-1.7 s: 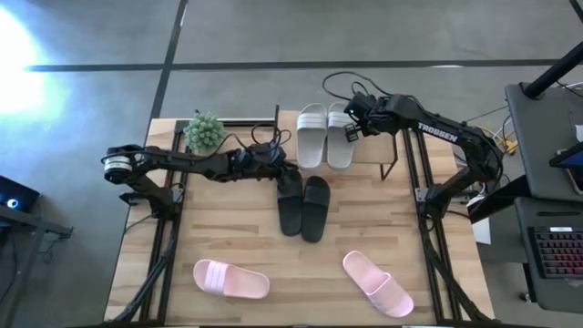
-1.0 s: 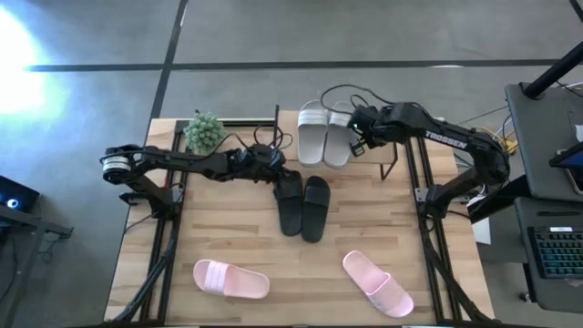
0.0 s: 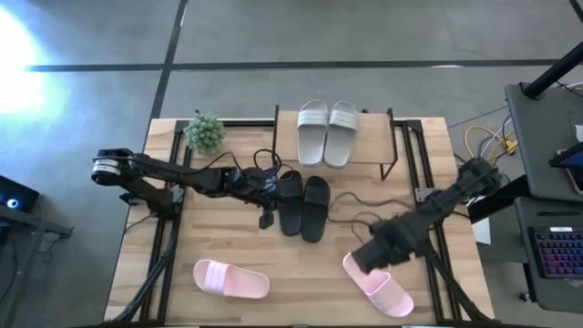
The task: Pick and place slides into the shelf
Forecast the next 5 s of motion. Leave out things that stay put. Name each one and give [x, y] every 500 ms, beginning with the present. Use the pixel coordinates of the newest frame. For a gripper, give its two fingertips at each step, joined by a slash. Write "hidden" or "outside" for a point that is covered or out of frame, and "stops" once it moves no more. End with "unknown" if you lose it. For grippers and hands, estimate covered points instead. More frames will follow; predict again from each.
pink slide: [378, 284] [378, 284] [378, 284] [381, 287] [388, 292] [391, 293] [381, 272] [368, 236] [366, 221] [368, 216] [369, 215]
robot's left gripper: [290, 204]/[290, 205] [286, 206]/[286, 207] [283, 208]/[283, 209] [283, 208]/[283, 209] [283, 208]/[283, 209] [283, 208]/[282, 209] [283, 208]/[282, 209] [283, 208]/[283, 209] [276, 211]/[277, 212] stops
robot's right gripper: [386, 262]/[392, 261] [377, 293]/[391, 294] [376, 292]/[388, 294] [384, 290]/[395, 292] [398, 296]/[404, 296] [402, 289]/[410, 289] [383, 271]/[384, 271] [366, 222]/[366, 222] [365, 205]/[365, 204] [367, 205]/[368, 200] [351, 222]/[353, 214]

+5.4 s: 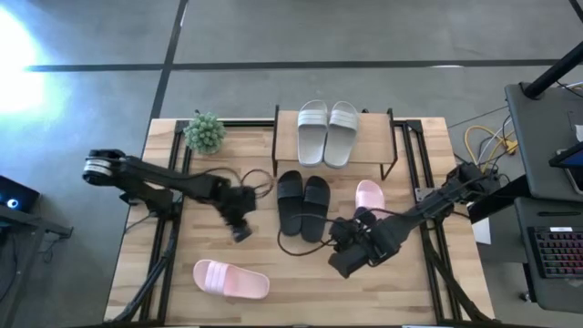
pink slide: [231, 280] [231, 280] [231, 280] [231, 280] [233, 280] [236, 282] [239, 284] [248, 273] [269, 257] [306, 248] [327, 247]
robot's left gripper: [247, 232]/[248, 233] [220, 235]/[221, 236] [199, 263]/[204, 265] [207, 278]/[214, 281] [210, 282]/[218, 285] [206, 279]/[214, 282] [217, 285]/[224, 287] [230, 282]/[231, 283] [249, 246]/[249, 246] [283, 236]/[283, 236] [314, 236]/[314, 236]
robot's right gripper: [336, 241]/[341, 233] [337, 246]/[341, 240] [339, 247]/[342, 240] [339, 236]/[342, 230] [338, 233]/[342, 227] [338, 232]/[341, 226] [338, 231]/[341, 225] [338, 230]/[341, 225] [354, 211]/[355, 211] [360, 214]/[361, 213] [365, 224]/[366, 223]

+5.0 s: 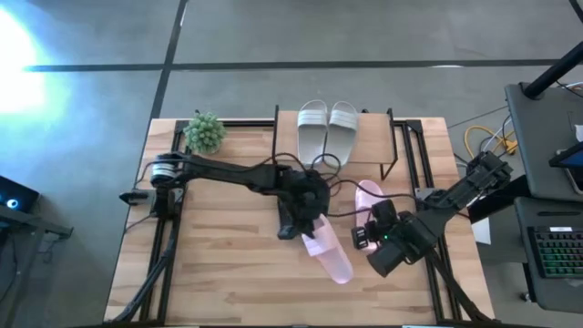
robot's left gripper: [314, 236]/[314, 236] [322, 236]/[322, 236] [326, 228]/[324, 232] [323, 217]/[319, 226] [302, 208]/[301, 217] [303, 209]/[303, 218] [303, 207]/[303, 217] [307, 208]/[308, 216] [315, 212]/[316, 220] [309, 217]/[309, 225] [278, 209]/[278, 219]
robot's right gripper: [365, 224]/[366, 223] [370, 232]/[371, 232] [367, 237]/[368, 237] [367, 237]/[368, 237] [367, 237]/[368, 237] [368, 236]/[369, 236] [368, 236]/[369, 235] [369, 235]/[370, 235] [369, 235]/[370, 235] [361, 242]/[362, 241] [343, 254]/[345, 250]

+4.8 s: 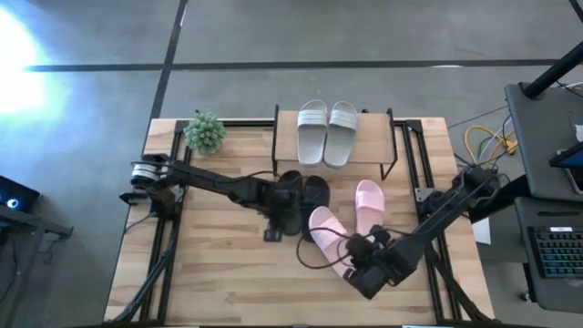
pink slide: [333, 242] [333, 242] [333, 242] [334, 236] [343, 226] [344, 218] [333, 217] [326, 218] [339, 213] stops
robot's left gripper: [288, 215]/[287, 225] [257, 200]/[260, 209] [245, 197]/[249, 205] [246, 196]/[250, 205] [246, 196]/[250, 205] stops
robot's right gripper: [351, 254]/[353, 253] [339, 251]/[341, 241] [333, 241]/[334, 229] [335, 232]/[335, 231] [347, 219]/[347, 219] [353, 208]/[353, 208] [340, 209]/[340, 209] [327, 214]/[327, 214] [343, 201]/[343, 200] stops

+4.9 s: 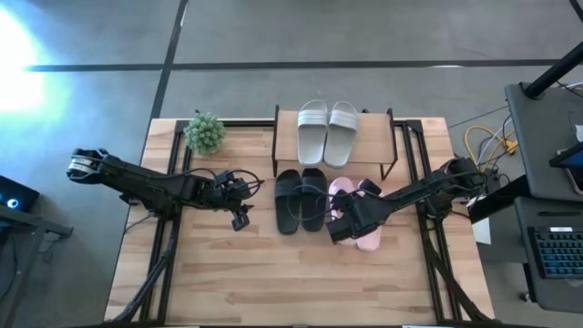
pink slide: [369, 215] [369, 215] [369, 215] [369, 215] [369, 214] [370, 206] [369, 193] stops
pink slide: [343, 211] [343, 212] [343, 212] [343, 212] [343, 212] [343, 212] [343, 212] [343, 212] [343, 210] [342, 200] [342, 197]
robot's left gripper: [251, 196]/[254, 205] [251, 196]/[254, 205] [251, 199]/[254, 207] [249, 203]/[252, 211] [246, 208]/[249, 215] [248, 208]/[251, 215] [249, 207]/[252, 215] [249, 207]/[252, 214] [249, 207]/[252, 214] [249, 207]/[252, 215] [261, 216]/[264, 223]
robot's right gripper: [349, 200]/[349, 200] [344, 207]/[349, 201] [362, 214]/[365, 213] [381, 252]/[382, 252] [376, 259]/[376, 259] [371, 241]/[371, 241] [369, 232]/[369, 232] [352, 253]/[352, 253] [339, 254]/[339, 254] [337, 235]/[337, 235] [321, 238]/[321, 238]

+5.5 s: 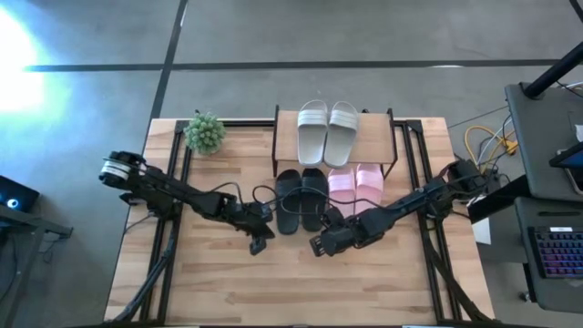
pink slide: [342, 197] [342, 197] [342, 195] [342, 195] [342, 195] [342, 195] [342, 195] [342, 195] [342, 189] [341, 184] [340, 180]
black slide: [288, 201] [288, 201] [288, 201] [289, 181] stops
black slide: [313, 200] [313, 200] [313, 200] [313, 196] [313, 196] [314, 193] [315, 179] stops
robot's left gripper: [275, 236]/[275, 236] [282, 245]/[282, 245] [293, 241]/[293, 241] [294, 215]/[294, 215] [290, 220]/[290, 220] [282, 221]/[282, 221] [280, 222]/[280, 222] [280, 220]/[280, 220] stops
robot's right gripper: [321, 237]/[321, 237] [319, 235]/[320, 235] [317, 231]/[317, 231] [319, 230]/[319, 230] [305, 236]/[306, 236] [306, 232]/[306, 232] [308, 209]/[308, 209] [326, 222]/[326, 222] [339, 237]/[339, 237] [338, 209]/[338, 209] [344, 236]/[344, 236]

